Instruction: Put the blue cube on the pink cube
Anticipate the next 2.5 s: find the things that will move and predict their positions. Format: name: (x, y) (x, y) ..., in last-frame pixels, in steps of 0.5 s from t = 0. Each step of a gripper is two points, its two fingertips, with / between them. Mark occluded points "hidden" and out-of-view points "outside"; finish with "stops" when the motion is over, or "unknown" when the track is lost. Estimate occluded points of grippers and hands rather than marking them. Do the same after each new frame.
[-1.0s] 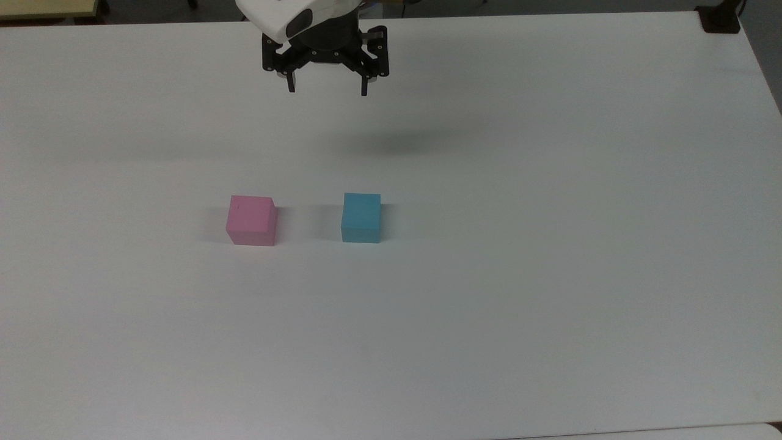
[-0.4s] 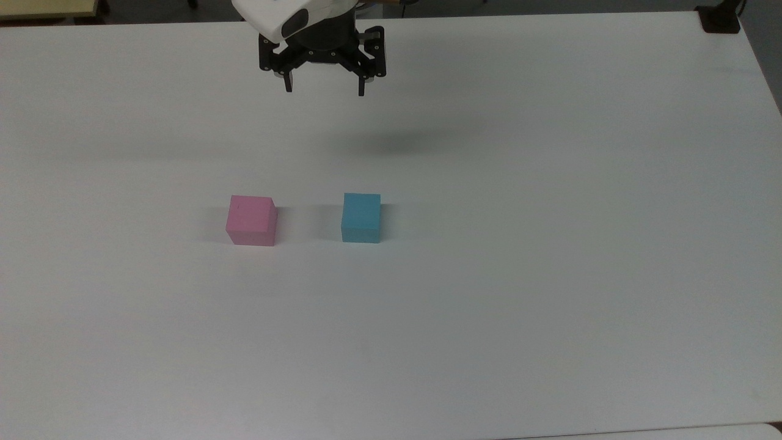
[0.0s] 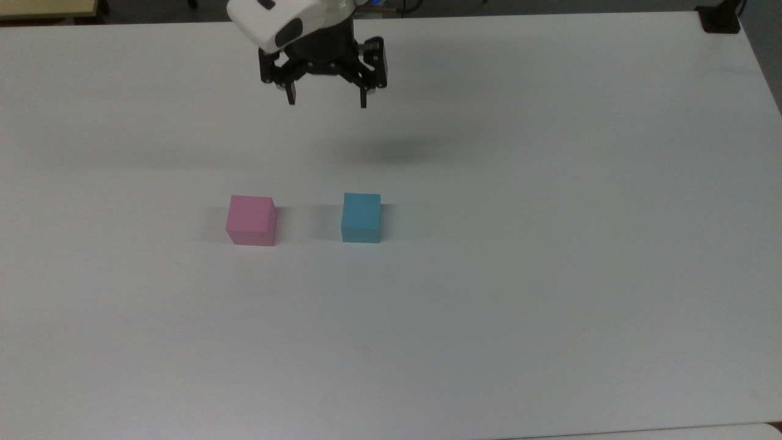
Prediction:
blue cube: (362, 218) (362, 218) (344, 213) (300, 201) (245, 196) (238, 205)
gripper: (295, 98)/(360, 101) (325, 177)/(382, 182) (336, 217)/(383, 221) (314, 214)/(347, 217) (221, 193)/(257, 194) (210, 208)/(267, 212)

